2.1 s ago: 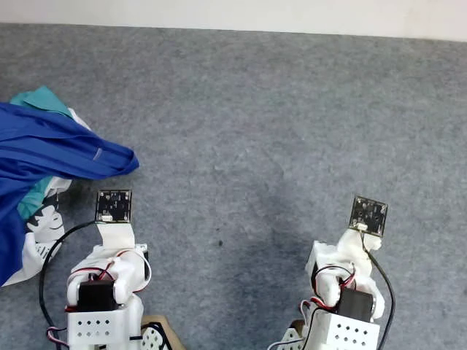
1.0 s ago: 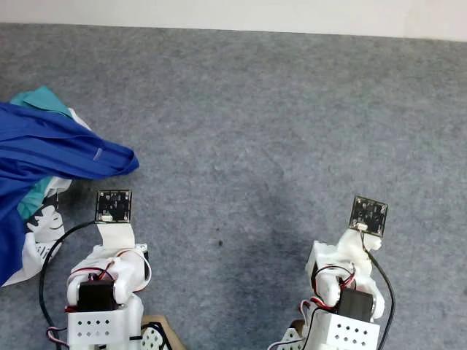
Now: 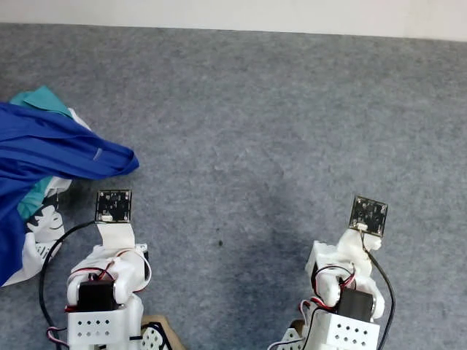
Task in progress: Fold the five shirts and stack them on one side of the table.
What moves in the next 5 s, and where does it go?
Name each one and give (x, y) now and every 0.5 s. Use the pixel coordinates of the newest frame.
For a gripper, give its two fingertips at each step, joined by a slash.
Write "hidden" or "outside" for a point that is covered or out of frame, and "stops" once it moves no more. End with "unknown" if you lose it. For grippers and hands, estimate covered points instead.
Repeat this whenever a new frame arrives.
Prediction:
left gripper: (120, 257)/(129, 257) (120, 257)/(129, 257) (120, 257)/(129, 257) (123, 257)/(131, 257) (122, 246)/(131, 246) (107, 233)/(117, 233) (102, 225)/(112, 224) (107, 215)/(116, 214) (90, 222)/(99, 219) (61, 231)/(70, 225) outside
right gripper: (335, 258)/(326, 256) (335, 258)/(326, 256) (335, 258)/(326, 256) (330, 255)/(320, 253) (328, 244)/(314, 242) (333, 233)/(317, 232) (331, 233)/(313, 232) (321, 237)/(300, 236) (321, 242)/(299, 240) (320, 235)/(299, 233) (309, 218)/(288, 216)

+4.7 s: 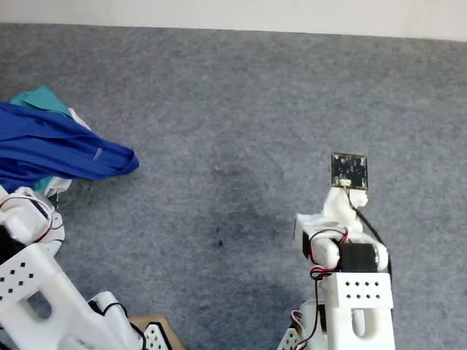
right gripper: (320, 230)/(298, 227) (302, 210)/(281, 209) (285, 191)/(264, 192) (267, 172)/(247, 174) (267, 173)/(247, 175) (266, 174)/(247, 176) (266, 173)/(246, 176) (266, 172)/(246, 174) (266, 172)/(246, 174) (266, 172)/(246, 174) (265, 179)/(246, 181)

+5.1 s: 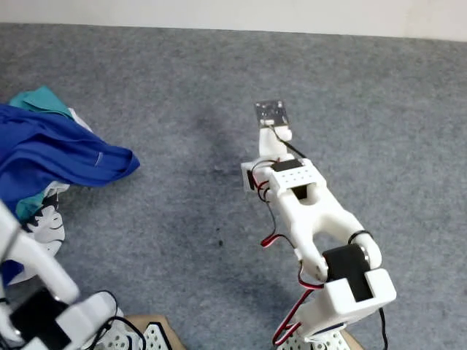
blue shirt: (39, 166) (57, 145) (97, 156) (98, 157) (98, 157) (98, 157) (98, 157) (98, 157) (97, 157) (95, 155) (94, 154)
left gripper: outside (115, 102)/(123, 100) (163, 159)/(217, 153) (151, 207)/(211, 208) (152, 212)/(194, 213) (153, 211)/(184, 213) (152, 204)/(178, 205) (147, 196)/(164, 196) (142, 188)/(150, 188) (120, 180)/(128, 179) (106, 174)/(114, 172)
right gripper: (265, 180)/(246, 182) (270, 179)/(250, 181) (282, 172)/(263, 171) (282, 172)/(263, 171) (282, 172)/(263, 171) (282, 172)/(263, 171) (281, 171)/(262, 170) (280, 169)/(260, 168) (278, 167)/(258, 166) (250, 165)/(231, 165) (230, 165)/(214, 166)

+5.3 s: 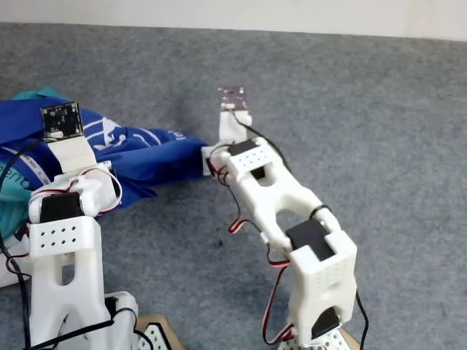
blue shirt: (94, 154) (95, 154) (111, 150) (171, 134) (215, 120) (220, 140) (218, 171) (209, 177) (222, 168) (214, 180) (213, 183)
left gripper: (106, 173)/(114, 171) (107, 172)/(115, 170) (117, 160)/(125, 158) (133, 117)/(141, 117) (124, 82)/(133, 81) (58, 84)/(71, 82) (42, 106)/(55, 106) (128, 87)/(136, 87) (167, 77)/(177, 78) (135, 98)/(201, 91) (113, 147)/(165, 143)
right gripper: (225, 166)/(212, 167) (220, 168)/(214, 169) (241, 158)/(235, 158) (311, 114)/(304, 110) (350, 79)/(341, 76) (390, 61)/(379, 57) (393, 96)/(382, 93) (348, 106)/(340, 103) (349, 112)/(338, 109) (349, 129)/(324, 128) (317, 180)/(290, 183)

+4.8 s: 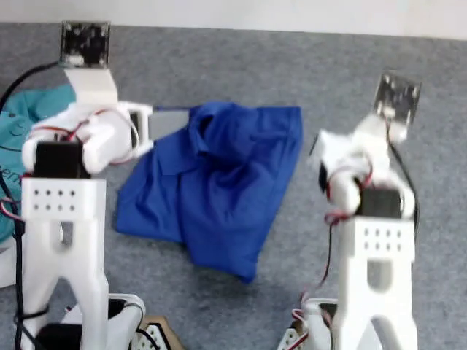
blue shirt: (213, 183) (213, 183) (213, 183) (213, 183) (213, 183) (214, 183) (214, 181) (215, 173) (220, 167) (236, 161) (237, 161)
left gripper: (116, 122)/(190, 116) (107, 186)/(129, 184) (118, 196)/(141, 196) (125, 192)/(146, 192) (130, 182)/(147, 182) (134, 171)/(146, 171) (138, 161)/(146, 160) (139, 153)/(147, 150) (139, 154)/(147, 152) (139, 159)/(149, 156) (139, 184)/(160, 179)
right gripper: (338, 149)/(309, 154) (286, 225)/(260, 226) (270, 250)/(248, 257) (268, 251)/(247, 257) (268, 245)/(251, 250) (267, 241)/(255, 244) (274, 228)/(266, 229) (311, 180)/(304, 178) (334, 146)/(327, 144) (358, 135)/(350, 131) (358, 144)/(343, 140)

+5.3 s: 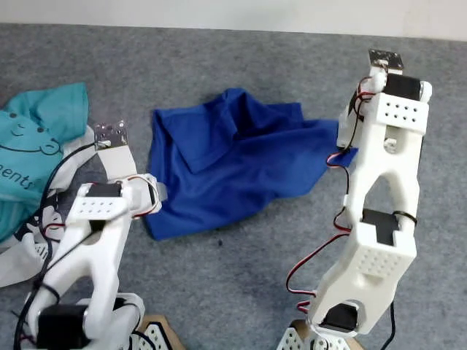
blue shirt: (237, 161) (237, 161) (236, 160) (234, 151) (229, 143) (217, 137) (220, 139) stops
left gripper: (139, 200)/(167, 192) (142, 203)/(169, 196) (142, 193)/(150, 191) (136, 153)/(143, 149) (132, 126)/(138, 121) (130, 127)/(136, 122) (135, 132)/(141, 126) stops
right gripper: (358, 149)/(339, 145) (350, 183)/(332, 179) (339, 208)/(320, 205) (317, 198)/(298, 197) (304, 176)/(286, 176) (312, 129)/(295, 128) (325, 123)/(309, 122) (323, 112)/(306, 110) (312, 107)/(295, 105) (305, 115)/(291, 114) (310, 117)/(301, 116)

